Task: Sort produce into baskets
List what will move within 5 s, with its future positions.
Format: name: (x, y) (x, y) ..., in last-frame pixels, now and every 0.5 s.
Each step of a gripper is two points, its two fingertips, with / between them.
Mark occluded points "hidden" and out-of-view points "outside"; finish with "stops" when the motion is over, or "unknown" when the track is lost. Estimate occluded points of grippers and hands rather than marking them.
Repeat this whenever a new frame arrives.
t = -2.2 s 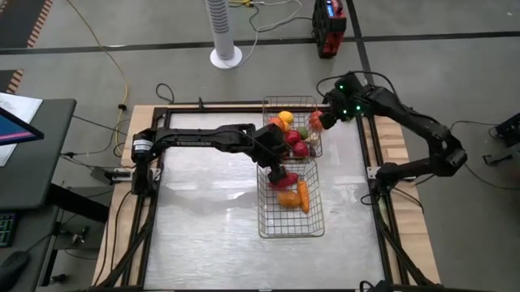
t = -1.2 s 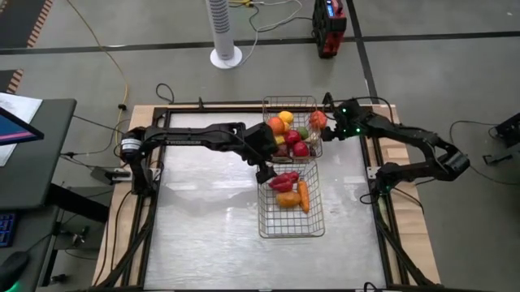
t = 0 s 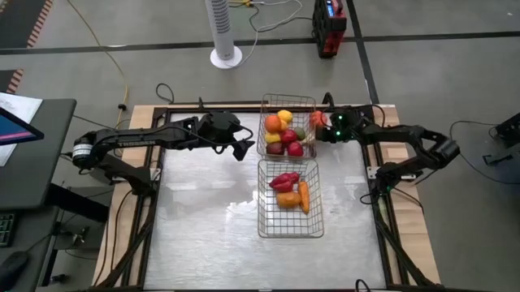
white garlic bulb: (311, 139) (311, 141) (313, 143) (320, 145) (326, 150) (331, 167) (330, 167) (328, 168) (328, 168) (327, 170) (321, 158)
robot's right gripper: (315, 136)/(317, 137) (313, 137)/(313, 137) (320, 140)/(320, 140) (322, 142)/(322, 142) (323, 131)/(323, 131) (327, 139)/(329, 137) (328, 155)/(336, 149) (328, 162)/(337, 156) (328, 167)/(336, 159) (326, 171)/(334, 162) (324, 160)/(331, 154)

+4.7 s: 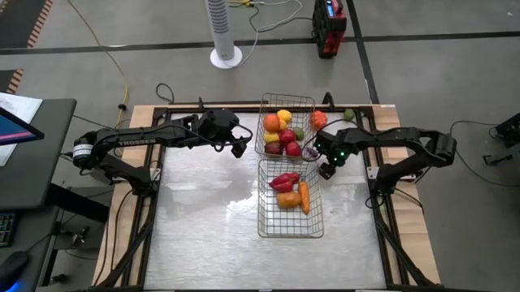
red bell pepper: (283, 184) (279, 186) (279, 186) (276, 187) stops
white garlic bulb: (326, 170) (318, 150) (318, 147) (302, 171) (292, 186) stops
robot's left gripper: (239, 124)/(250, 138) (238, 124)/(250, 136) (238, 122)/(250, 135) (238, 118)/(251, 130) (243, 121)/(253, 135) (229, 110)/(239, 125) (217, 111)/(228, 124) (215, 108)/(227, 120) (214, 107)/(227, 117) (213, 100)/(227, 111) (219, 101)/(233, 113)
robot's right gripper: (327, 172)/(334, 163) (323, 148)/(329, 143) (318, 153)/(320, 147) (308, 174)/(309, 165) (319, 160)/(325, 150) (313, 154)/(320, 145) (307, 151)/(313, 142) (312, 156)/(316, 147) (313, 153)/(314, 151) (322, 139)/(324, 138) (313, 132)/(314, 131)

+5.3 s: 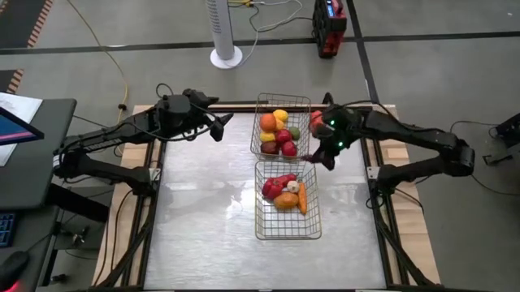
small purple eggplant: (310, 158) (303, 174) (299, 179) (299, 178) (299, 178) (299, 178) (299, 178) (299, 178) (299, 178) (298, 178) hidden
ribbed red-orange tomato: (318, 120) (318, 120) (318, 120) (317, 119) (315, 118) (319, 115) (317, 122) (308, 148) (311, 172) (305, 169) (298, 168)
robot's left gripper: (219, 99)/(232, 113) (221, 102)/(234, 117) (221, 99)/(233, 113) (213, 92)/(227, 104) (210, 89)/(224, 100) (209, 88)/(223, 99) (212, 90)/(226, 102) (214, 92)/(227, 105) (215, 93)/(227, 106) (216, 94)/(228, 107) (242, 122)/(250, 135)
robot's right gripper: (311, 162)/(312, 158) (315, 151)/(324, 142) (318, 127)/(331, 120) (312, 121)/(325, 115) (309, 122)/(320, 116) (312, 120)/(322, 115) (316, 116)/(327, 111) (305, 158)/(308, 148) (307, 173)/(312, 162) (302, 176)/(305, 163) (296, 176)/(296, 158)

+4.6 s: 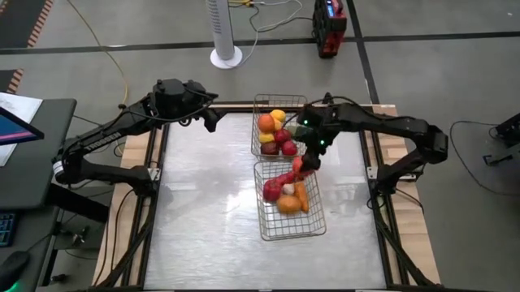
ribbed red-orange tomato: (303, 167) (297, 169) (290, 166) (289, 175) (293, 182) stops
green lime: hidden hidden (349, 115) (349, 115) hidden (349, 115) (349, 115) (347, 116) (346, 116) (343, 117) (337, 116)
robot's left gripper: (217, 96)/(229, 108) (247, 128)/(255, 140) (270, 148)/(277, 159) (266, 152)/(275, 164) (261, 139)/(270, 152) (242, 121)/(253, 136) (237, 114)/(247, 127) (229, 110)/(241, 123) (229, 110)/(240, 122) (222, 109)/(233, 121) (215, 106)/(228, 119)
robot's right gripper: (301, 174)/(305, 161) (296, 177)/(296, 159) (291, 180)/(289, 159) (280, 172)/(280, 150) (300, 152)/(308, 135) (328, 119)/(342, 111) (331, 112)/(346, 109) (337, 116)/(351, 111) (339, 117)/(353, 112) (339, 122)/(352, 116) (336, 124)/(345, 119)

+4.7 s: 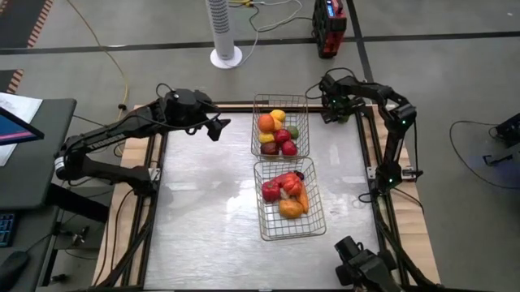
green lime: (342, 117) (333, 115) (310, 114) (279, 131) (271, 135) stops
robot's left gripper: (217, 108)/(230, 120) (212, 104)/(225, 116) (211, 98)/(224, 111) (217, 109)/(228, 123) (206, 124)/(216, 133) (197, 136)/(205, 141) (196, 143)/(204, 146) (199, 147)/(206, 149) (200, 151)/(206, 153) (197, 153)/(203, 155) (193, 151)/(199, 150)
robot's right gripper: (339, 121)/(349, 117) (335, 121)/(344, 116) (304, 119)/(312, 114) (286, 130)/(295, 121) (300, 125)/(309, 116) (314, 141)/(321, 138) (326, 141)/(331, 139) (340, 142)/(342, 142) (334, 145)/(334, 145) (330, 152)/(328, 153) (328, 159)/(326, 159)

